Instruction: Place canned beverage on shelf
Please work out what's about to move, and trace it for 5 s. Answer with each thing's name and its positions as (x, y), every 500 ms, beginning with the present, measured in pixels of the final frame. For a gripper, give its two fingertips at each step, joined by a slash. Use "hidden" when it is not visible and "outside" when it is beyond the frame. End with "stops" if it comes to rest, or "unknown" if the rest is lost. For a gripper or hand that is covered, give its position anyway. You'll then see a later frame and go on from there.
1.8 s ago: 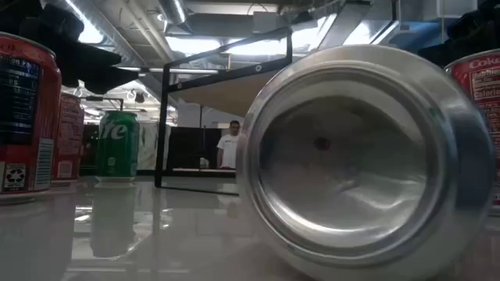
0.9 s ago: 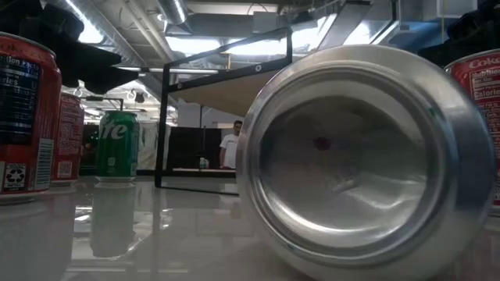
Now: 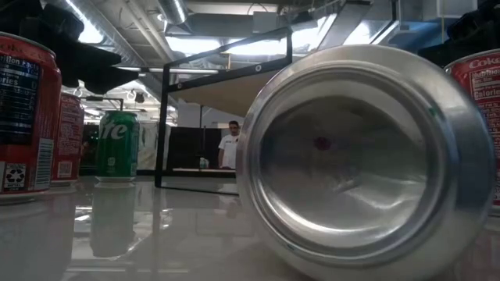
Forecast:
robot's right gripper: (419, 59)/(391, 81) (429, 54)/(395, 79) outside/(411, 25) outside/(432, 27) (478, 44)/(448, 75) (485, 76)/(455, 99) outside/(468, 119) outside/(469, 131) outside/(474, 130) outside/(470, 130) (483, 80)/(451, 96)

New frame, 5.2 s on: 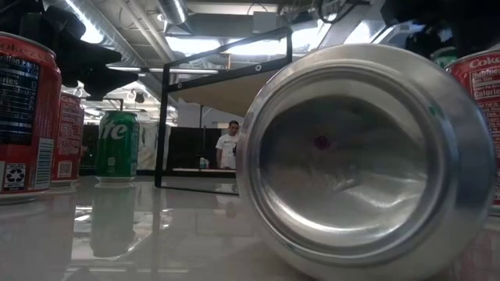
green soda can: (446, 81) (394, 66) (363, 57) hidden hidden hidden hidden hidden hidden hidden hidden
robot's right gripper: (464, 63)/(439, 81) (392, 46)/(378, 63) (364, 37)/(357, 52) (360, 62)/(357, 71) (347, 52)/(346, 60) (341, 66)/(340, 74) (340, 67)/(339, 76) (342, 70)/(340, 78) stops

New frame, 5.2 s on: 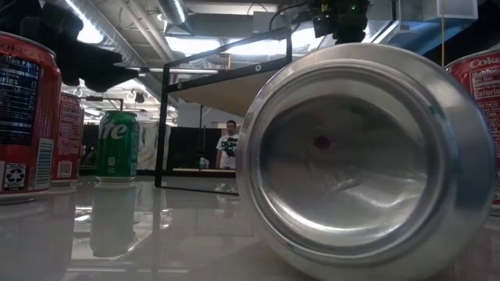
robot's left gripper: (139, 71)/(121, 57) (131, 23)/outside (152, 22)/outside (162, 45)/(174, 26) (135, 82)/(153, 73) (131, 100)/(144, 94) (124, 105)/(132, 100) (124, 109)/(131, 104) (123, 122)/(129, 120) (121, 125)/(128, 124) (117, 124)/(138, 125)
robot's right gripper: (346, 71)/(344, 78) (359, 37)/(358, 49) outside/(387, 10) (395, 14)/(378, 36) (397, 24)/(373, 48) (406, 41)/(379, 71) (405, 39)/(380, 71) (395, 40)/(372, 71) stops

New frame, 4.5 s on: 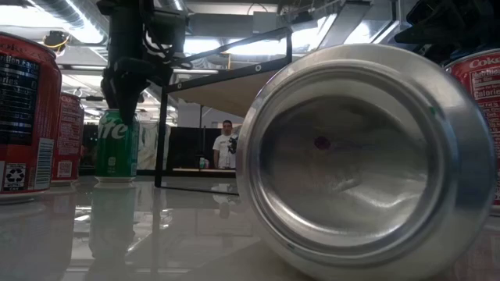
green Sprite can: (117, 146) (122, 146) (127, 146) stops
robot's left gripper: (121, 125)/(128, 124) (117, 124)/(138, 125) (119, 125)/(146, 125) (116, 125)/(149, 125) (117, 125)/(154, 125) (137, 125)/(162, 123) (144, 125)/(154, 123) (139, 126)/(143, 122) (133, 126)/(129, 123) stops

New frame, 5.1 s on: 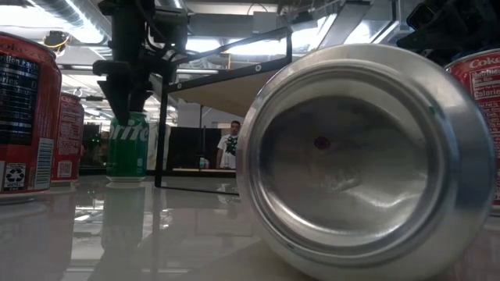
green Sprite can: (128, 146) (128, 146) (132, 146) (134, 146) (134, 146) (134, 146) (134, 147) (134, 147) (146, 122) (171, 80) (217, 53)
robot's left gripper: (138, 125)/(125, 125) (136, 125)/(127, 124) (134, 125)/(138, 124) (135, 125)/(141, 124) (134, 126)/(141, 124) (140, 126)/(133, 124) (143, 127)/(132, 125) (138, 134)/(129, 133) (146, 124)/(140, 122) (171, 68)/(169, 64) (208, 38)/(212, 28)

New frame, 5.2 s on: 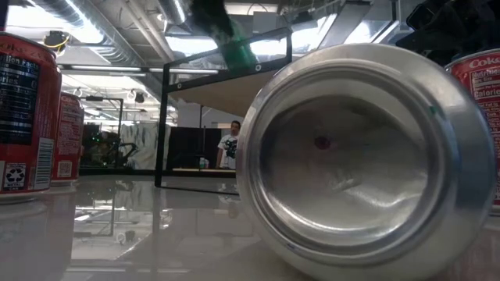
green Sprite can: (237, 51) (264, 49) (261, 54) (260, 57) (260, 61) (262, 63) (270, 67) (274, 73) stops
robot's left gripper: (229, 45)/(233, 37) (265, 62)/(272, 55) (262, 69)/(269, 61) (262, 73)/(269, 65) (265, 73)/(272, 65) (265, 73)/(273, 65) (271, 70)/(280, 61) (278, 64)/(289, 57) (274, 67)/(287, 58) (277, 65)/(287, 57) (283, 62)/(288, 54)

